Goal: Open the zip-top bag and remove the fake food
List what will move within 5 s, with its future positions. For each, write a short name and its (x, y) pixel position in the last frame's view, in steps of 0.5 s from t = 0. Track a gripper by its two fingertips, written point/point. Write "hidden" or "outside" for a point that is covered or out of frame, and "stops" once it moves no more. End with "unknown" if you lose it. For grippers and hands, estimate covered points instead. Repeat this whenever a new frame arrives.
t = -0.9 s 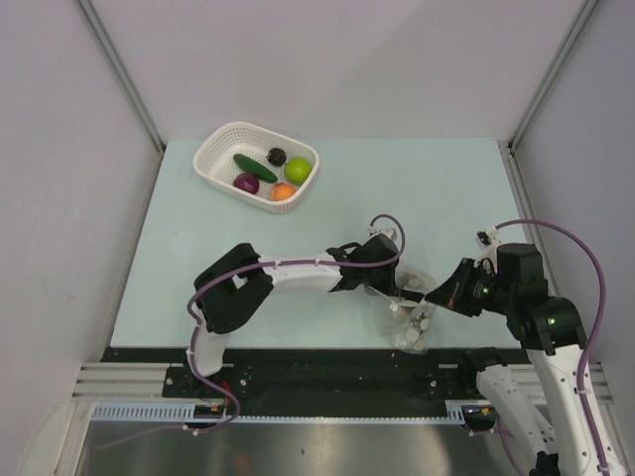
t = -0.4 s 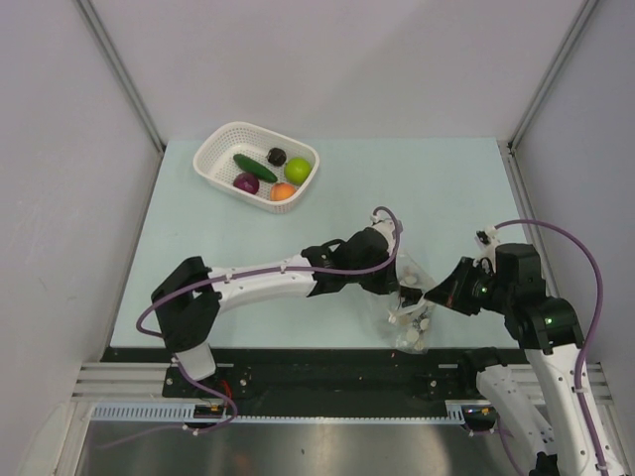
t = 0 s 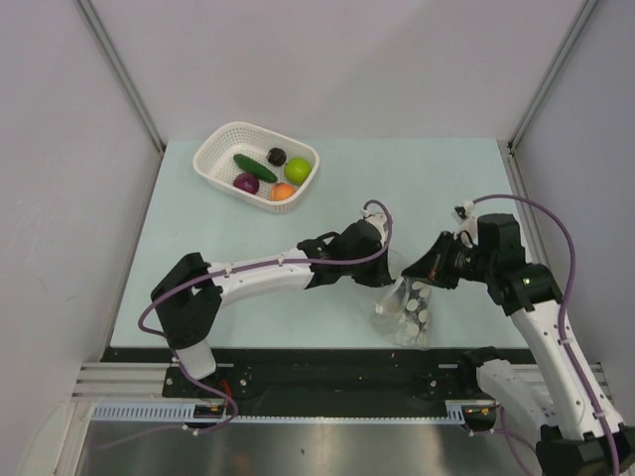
clear zip-top bag: (404, 302) (363, 296) (372, 297) (369, 300) (364, 302) (366, 301) (365, 304) (366, 305) (371, 305) (378, 307) (386, 295)
bunch of dark fake grapes: hidden hidden hidden hidden hidden hidden hidden hidden (379, 294) (380, 305) (389, 311)
robot's left gripper: (387, 279)/(390, 280) (375, 267)/(381, 269) (368, 290)/(373, 291) (352, 294)/(369, 298) (352, 300)/(370, 304) (358, 299)/(363, 301) (359, 300)/(363, 301) (360, 299)/(363, 300) (375, 284)/(378, 285) (379, 283)/(381, 283) (382, 302)/(383, 303)
robot's right gripper: (403, 273)/(403, 273) (389, 261)/(389, 261) (406, 286)/(406, 286) (406, 287)/(406, 287) (408, 292)/(408, 292) (409, 295)/(409, 295) (389, 275)/(407, 283) (392, 281)/(392, 281) (400, 290)/(400, 290) (410, 294)/(410, 294) (415, 280)/(415, 280)

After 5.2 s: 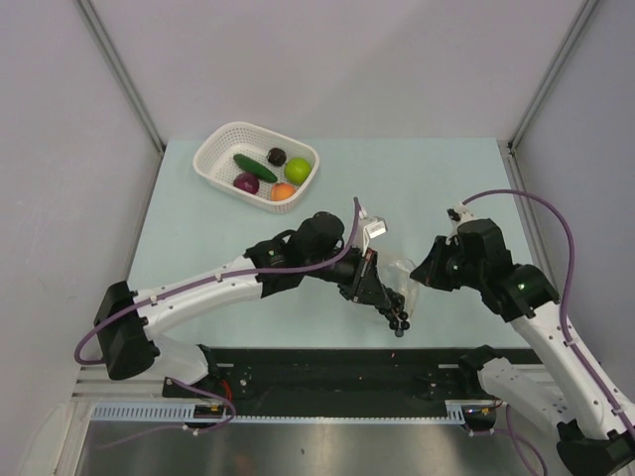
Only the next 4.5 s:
clear zip-top bag: (388, 288) (387, 289) (392, 288) (410, 278) (412, 276) (412, 278) (410, 276) (423, 259) (430, 244) (420, 248)
bunch of dark fake grapes: (394, 311) (395, 242) (322, 157) (275, 135) (264, 151) (253, 158) stops
robot's left gripper: (388, 302)/(389, 303) (404, 247)/(405, 248) (307, 146)/(308, 145) (267, 132)/(268, 131) (263, 147)/(264, 146) (244, 143)/(260, 137) (251, 156)/(267, 150) (319, 213)/(336, 214) (323, 282)/(339, 285) (335, 277)/(352, 280)
robot's right gripper: (413, 274)/(413, 274) (420, 285)/(420, 285) (425, 282)/(425, 282) (441, 268)/(441, 268) (442, 272)/(442, 272) (440, 272)/(440, 272) (438, 268)/(438, 268) (451, 249)/(451, 249) (451, 230)/(451, 230) (390, 235)/(423, 245)

